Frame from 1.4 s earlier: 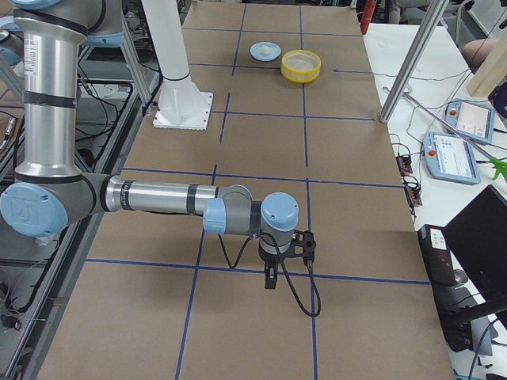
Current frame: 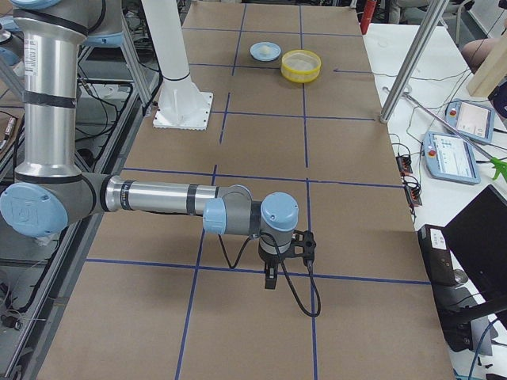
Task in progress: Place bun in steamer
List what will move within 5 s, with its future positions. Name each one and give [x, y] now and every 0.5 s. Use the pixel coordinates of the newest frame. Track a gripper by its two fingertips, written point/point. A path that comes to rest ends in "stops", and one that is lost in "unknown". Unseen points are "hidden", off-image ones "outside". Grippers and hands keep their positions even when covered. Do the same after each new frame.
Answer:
white bun: [265, 50] [265, 50] [265, 50] [265, 50] [265, 50] [264, 50] [267, 46] [276, 37] [286, 37] [297, 46] [296, 58]
robot's left gripper: outside/[288, 6] [287, 22]/[283, 28] [275, 38]/[269, 45] [269, 46]/[263, 54] [268, 50]/[262, 57] [265, 53]/[260, 58] [265, 54]/[262, 57] [272, 43]/[271, 45] [287, 41]/[286, 43] [296, 50]/[297, 52] [293, 66]/[294, 68]

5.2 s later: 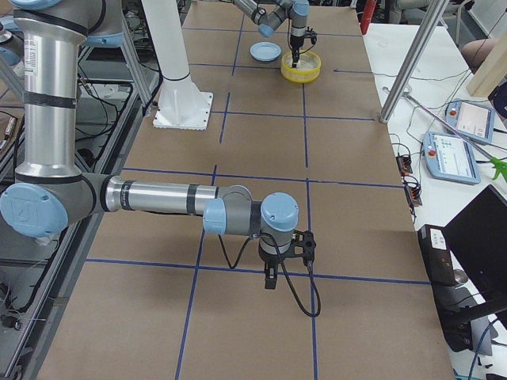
robot's left gripper: [293, 68]/[293, 70] [294, 68]/[295, 71] [295, 67]/[296, 71] [295, 68]/[295, 71] [296, 65]/[296, 72] [306, 49]/[307, 57] [307, 15]/[305, 22] outside/[298, 0] outside outside outside

